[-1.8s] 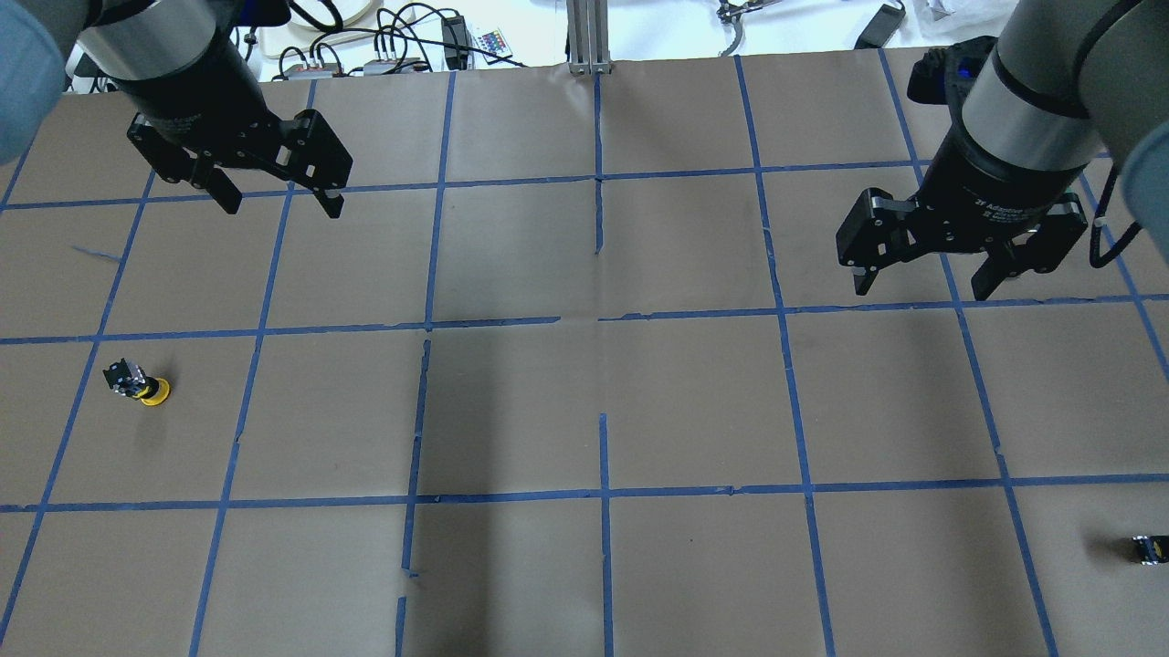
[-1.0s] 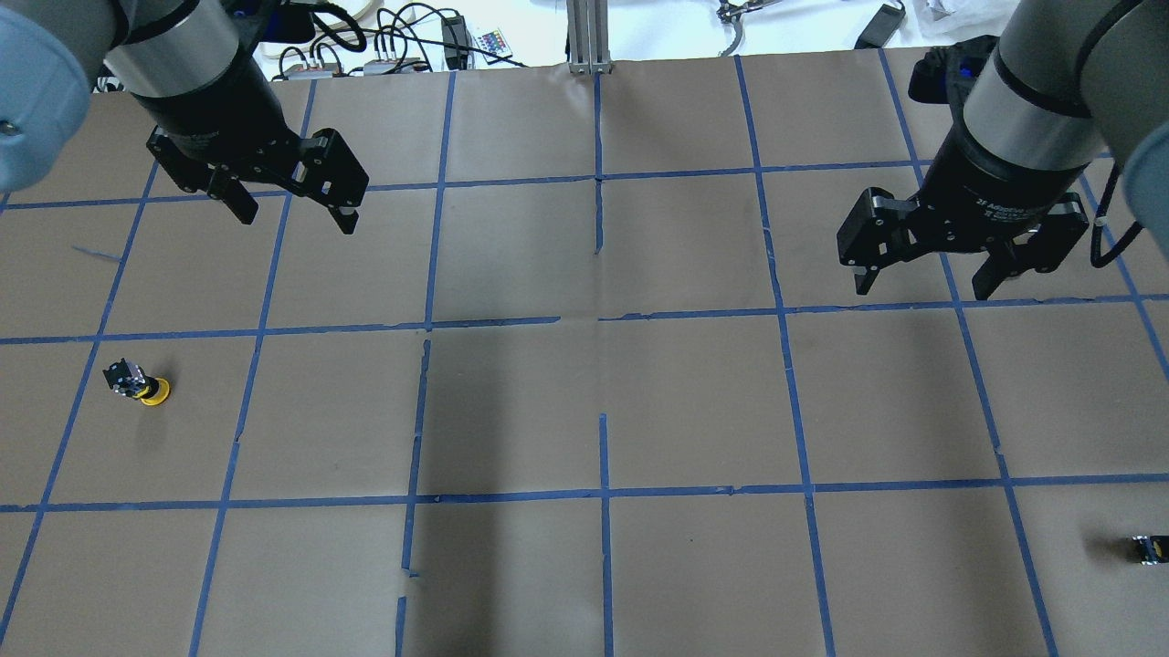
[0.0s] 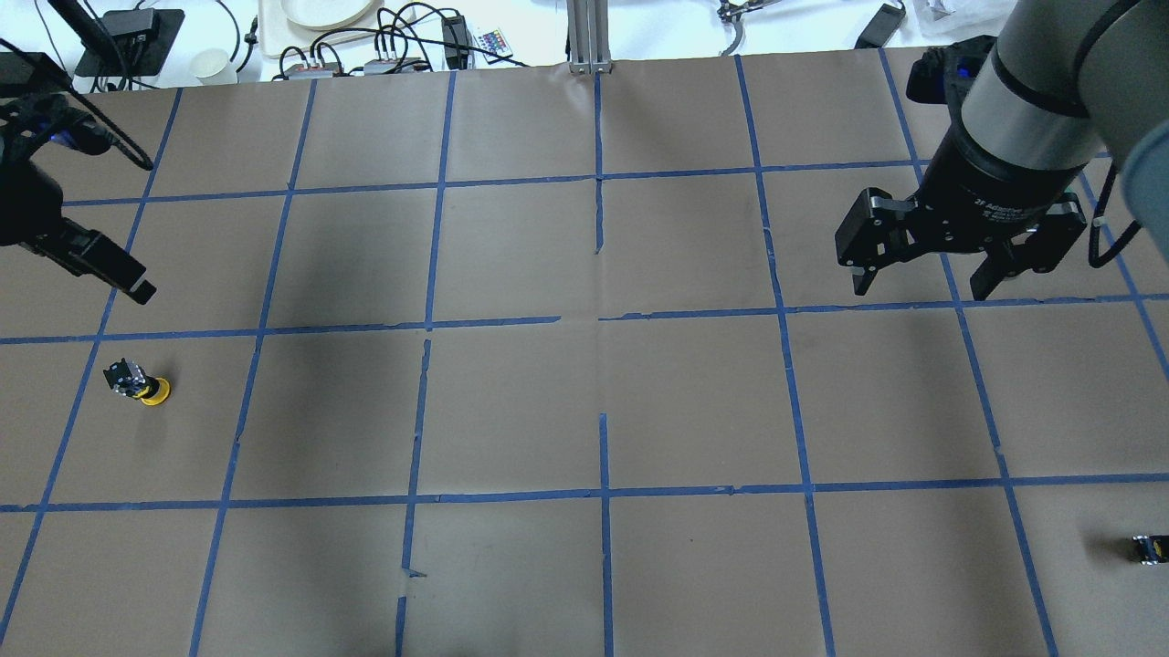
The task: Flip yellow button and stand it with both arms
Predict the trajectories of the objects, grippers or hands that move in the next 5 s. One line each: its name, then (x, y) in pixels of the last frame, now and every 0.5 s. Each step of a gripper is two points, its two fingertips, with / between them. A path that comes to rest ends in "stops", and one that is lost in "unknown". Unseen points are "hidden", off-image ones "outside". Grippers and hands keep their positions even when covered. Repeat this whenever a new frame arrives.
yellow push button: (139, 385) (139, 385) (139, 385) (139, 385) (139, 385) (139, 385) (135, 379) (136, 359) (213, 278) (378, 188) (480, 136)
robot's left gripper: (85, 269)/(147, 294) (76, 320)/(121, 358) (87, 352)/(124, 392) (94, 350)/(126, 393) (100, 346)/(125, 392) (115, 351)/(138, 394) (123, 364)/(135, 384) (117, 340)/(130, 361) (178, 253)/(195, 273) (348, 162)/(372, 173) (494, 126)/(516, 114)
robot's right gripper: (865, 289)/(973, 293) (867, 288)/(976, 292) (866, 288)/(975, 292) (867, 289)/(976, 293) (869, 288)/(978, 286) (863, 282)/(972, 282) (866, 281)/(974, 280) (869, 281)/(978, 280) (869, 278)/(978, 282) (795, 249)/(885, 308) (781, 159)/(831, 252)

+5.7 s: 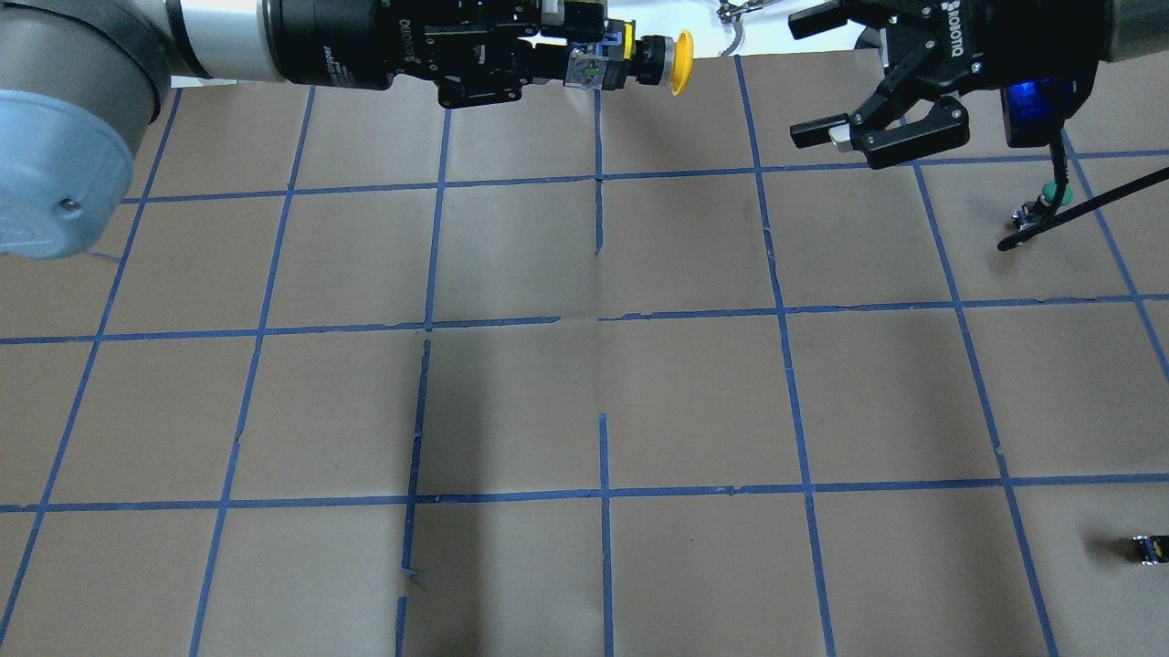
yellow push button: (628, 60) (646, 39) (659, 22) (661, 14) (662, 7) (663, 1) (662, 0) (660, 0) (674, 1) (715, 5) (740, 63)
robot's left gripper: (595, 64)/(606, 28) (618, 37)/outside (625, 28)/outside (627, 16)/outside (629, 2)/outside outside outside outside (610, 30)/outside (579, 77)/outside (476, 141)/(535, 99)
robot's right gripper: (786, 37)/(789, 137) outside/(778, 93) outside/(760, 94) outside/(725, 101) outside/(708, 87) outside/(696, 70) outside/(682, 51) outside/(676, 29) outside/(682, 24) outside/(734, 36) (763, 41)/(762, 92)

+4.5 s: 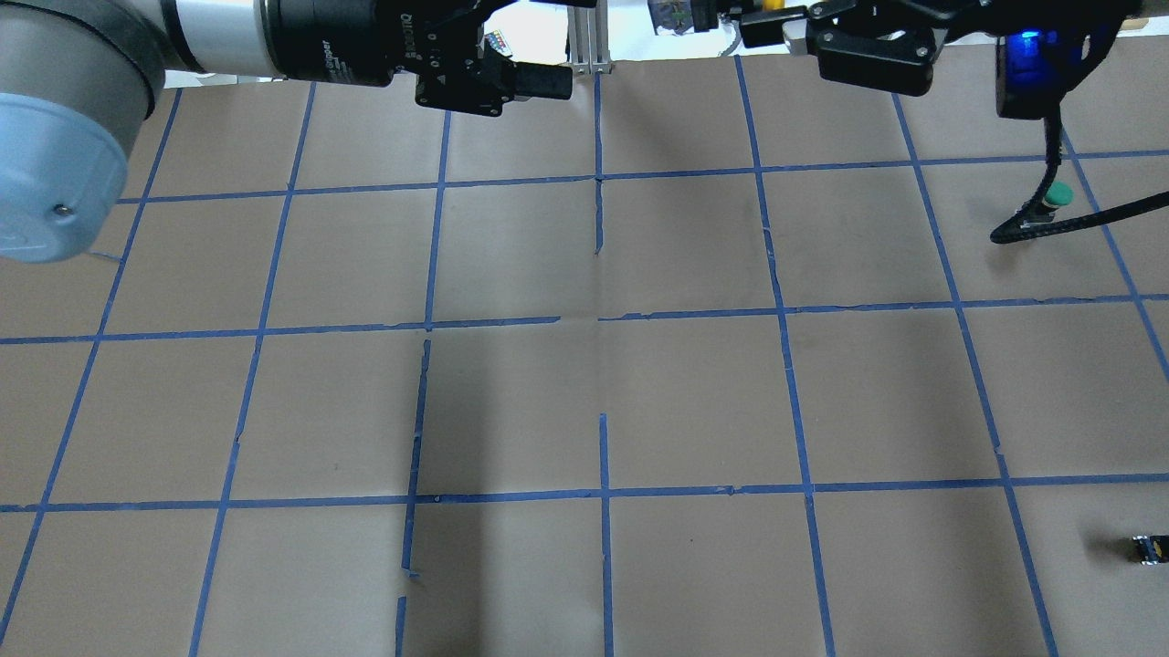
yellow push button: (716, 5) (741, 64) (789, 166) (869, 275) (982, 305) (1045, 327) (1102, 348) (1115, 354) (1101, 351) (1089, 354) (1089, 352)
robot's left gripper: (578, 79)/outside (472, 142)/(533, 101) (339, 184)/(418, 176) (273, 184)/(361, 188) (257, 196)/(348, 202) (259, 189)/(350, 191) (267, 182)/(357, 182) stops
robot's right gripper: outside/(735, 37) (763, 43)/(763, 94) (802, 139)/(814, 184) (870, 248)/(903, 277) (973, 287)/(1008, 284) (1081, 321)/(1102, 300) (1120, 353)/(1130, 325) (1125, 362)/(1130, 334) (1109, 358)/(1113, 330) (1098, 365)/(1101, 336) (1110, 373)/(1117, 317)

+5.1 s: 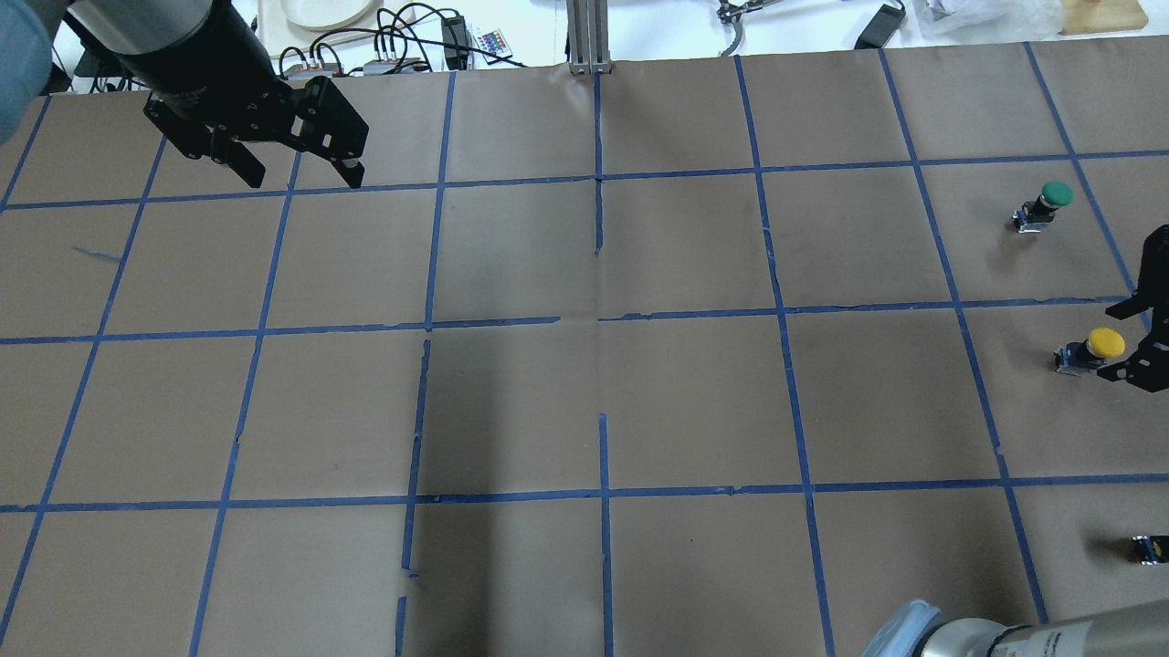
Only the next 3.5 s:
robot's right gripper: (1113, 371)/(1122, 314) (1147, 334)/outside (1121, 264)/outside (958, 238)/(1064, 251) (841, 274)/(949, 290) stops

